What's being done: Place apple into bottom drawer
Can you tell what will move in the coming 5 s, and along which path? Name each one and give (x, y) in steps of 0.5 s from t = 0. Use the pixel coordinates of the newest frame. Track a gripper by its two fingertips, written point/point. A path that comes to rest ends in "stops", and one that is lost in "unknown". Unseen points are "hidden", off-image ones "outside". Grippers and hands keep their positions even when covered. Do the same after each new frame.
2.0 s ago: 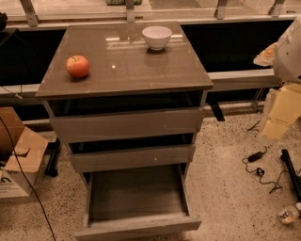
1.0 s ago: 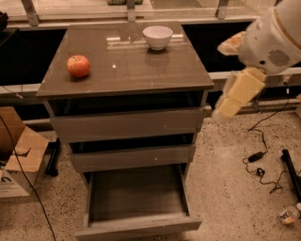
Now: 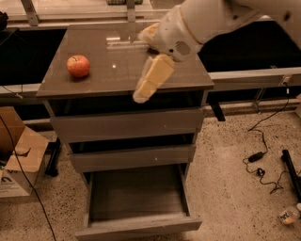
red apple: (78, 66) (78, 66) (78, 66) (78, 66) (78, 66) (78, 66) (78, 66) (78, 66) (78, 66) (70, 68) (68, 69)
robot gripper: (138, 98)/(140, 37) (126, 94)/(126, 36) (114, 92)/(115, 37) (103, 88)/(106, 37) (95, 81)/(101, 35) (89, 79)/(95, 36) (84, 78)/(88, 37) (76, 81)/(79, 42) (70, 84)/(72, 46) (66, 81)/(67, 57) (69, 79)/(69, 60)

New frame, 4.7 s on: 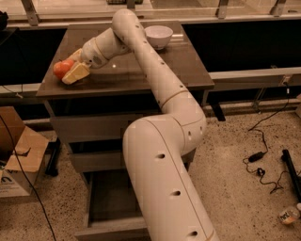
red apple: (64, 70) (70, 69) (79, 65) (91, 55) (107, 64) (111, 121) (116, 162) (119, 184) (119, 184) (127, 192) (133, 200)
robot gripper: (65, 80)/(65, 62) (70, 78)/(71, 60) (79, 75)/(80, 55) (91, 67)/(93, 44) (106, 79)/(108, 49) (109, 137)/(113, 107) (112, 178)/(118, 150) (114, 199)/(120, 174) (114, 199)/(120, 174) (121, 205)/(128, 183) (128, 211)/(135, 192)

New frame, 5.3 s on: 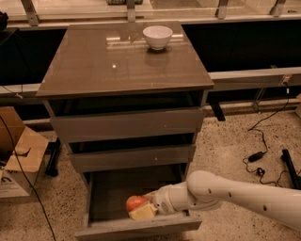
red apple: (137, 206) (143, 209) (148, 209) (151, 207) (150, 203) (149, 200) (145, 198) (139, 199) (132, 200) (127, 202) (127, 205)
robot gripper: (132, 215)/(140, 198) (138, 218)/(145, 202) (144, 217)/(151, 203) (147, 214)/(154, 201) (147, 210)/(153, 198) (146, 207)/(152, 196) (142, 204)/(147, 194) (135, 205)/(141, 195) (129, 206)/(134, 196) (124, 208)/(129, 199) (124, 211)/(129, 201)

